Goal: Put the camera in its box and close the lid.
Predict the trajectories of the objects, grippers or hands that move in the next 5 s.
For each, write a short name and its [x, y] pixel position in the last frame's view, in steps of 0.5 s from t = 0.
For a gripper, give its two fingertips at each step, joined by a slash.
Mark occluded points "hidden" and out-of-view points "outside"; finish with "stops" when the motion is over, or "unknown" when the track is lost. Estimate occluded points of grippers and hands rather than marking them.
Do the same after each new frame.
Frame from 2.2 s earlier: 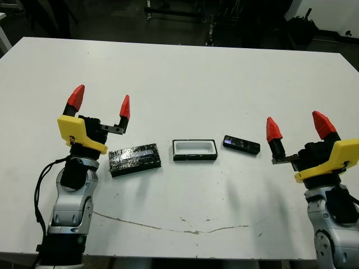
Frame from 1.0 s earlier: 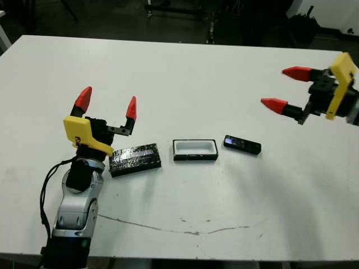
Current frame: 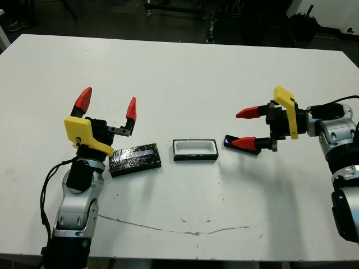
small black camera: [242, 145] [242, 145] [242, 145] [242, 145] [243, 143] [246, 142] [226, 134] [206, 126] [189, 130] [187, 135] [189, 140]
right gripper: [232, 143]/[236, 116] [232, 154]/[234, 126] [235, 162]/[239, 136] [236, 156]/[243, 133] [238, 148]/[242, 134] [242, 147]/[245, 135] [222, 139]/[225, 128] [203, 132]/[205, 120] [186, 136]/[189, 124] [184, 141]/[186, 129] [185, 146]/[188, 134]

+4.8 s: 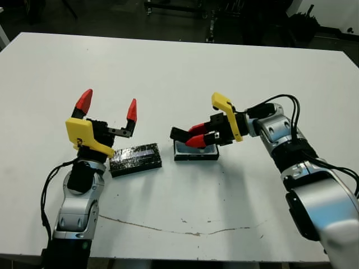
small black camera: [188, 138] [190, 143] [197, 143] [199, 144] [198, 146] [197, 147] stops
right gripper: [185, 144]/[187, 132] [186, 149]/[188, 137] [194, 149]/[196, 137] [196, 150]/[197, 137] [203, 152]/[203, 136] [211, 144]/[212, 124] [219, 130]/[224, 105] [222, 121]/[230, 93] [204, 128]/[216, 109] [199, 133]/[203, 127] [202, 144]/[203, 141]

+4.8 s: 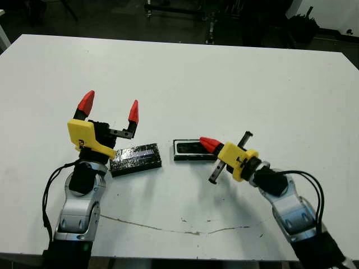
glossy black box lid: [135, 160] [135, 160] [135, 160] [135, 160] [135, 160] [135, 160] [134, 160] [130, 159] [128, 156] [128, 155] [128, 150]
left gripper: [93, 91]/[137, 100] [93, 91]/[137, 100] [96, 87]/[139, 102] [123, 102]/[141, 130] [141, 118]/[142, 154] [145, 129]/[143, 163] [143, 132]/[140, 166] [139, 138]/[134, 172] [135, 138]/[132, 171] [134, 137]/[134, 170] [134, 98]/[142, 132]
right gripper: [200, 140]/[200, 137] [206, 150]/[208, 147] [250, 119]/[252, 117] [272, 126]/[276, 124] [285, 131]/[290, 129] [283, 133]/[289, 131] [282, 134]/[287, 132] [283, 134]/[288, 132] [283, 134]/[288, 132] [282, 133]/[286, 131] [277, 135]/[282, 133]

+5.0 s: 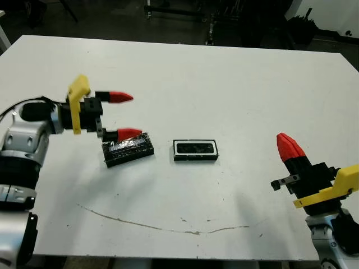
glossy black box lid: [128, 150] [128, 150] [128, 150] [128, 150] [128, 150] [128, 150] [128, 150] [128, 149] [128, 148] [131, 143] [139, 131]
left gripper: [134, 98]/[142, 132] [135, 94]/[143, 131] [134, 103]/[142, 138] [132, 114]/[141, 147] [131, 123]/[140, 154] [130, 126]/[139, 156] [127, 131]/[135, 160] [125, 133]/[134, 159] [124, 135]/[133, 156] [126, 132]/[136, 149] [133, 121]/[144, 136]
right gripper: [277, 135]/[282, 133] [275, 136]/[280, 134] [274, 137]/[279, 134] [274, 137]/[279, 135] [274, 137]/[279, 135] [274, 138]/[279, 136] [273, 138]/[278, 136] stops

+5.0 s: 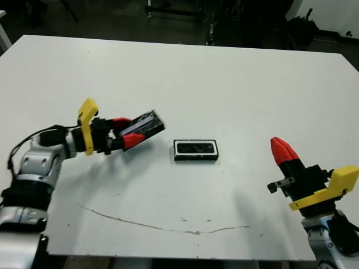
glossy black box lid: [139, 131] [156, 135] [171, 140] [174, 143] [178, 145] [182, 147] [187, 147] [192, 148] [197, 150] [203, 151] [198, 150]
left gripper: [133, 121]/[144, 136] [151, 125]/[160, 142] [167, 130]/[173, 147] [171, 133]/[175, 151] [174, 134]/[179, 152] [179, 136]/[184, 156] [183, 137]/[188, 156] [189, 138]/[194, 158] [196, 139]/[201, 161] [203, 140]/[208, 164] [187, 122]/[194, 152]

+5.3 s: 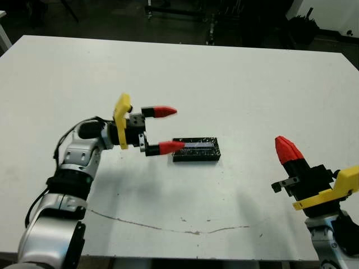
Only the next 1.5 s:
left gripper: [177, 112]/[185, 145] [174, 96]/[195, 112] [192, 119]/[203, 128] [199, 135]/[202, 139]

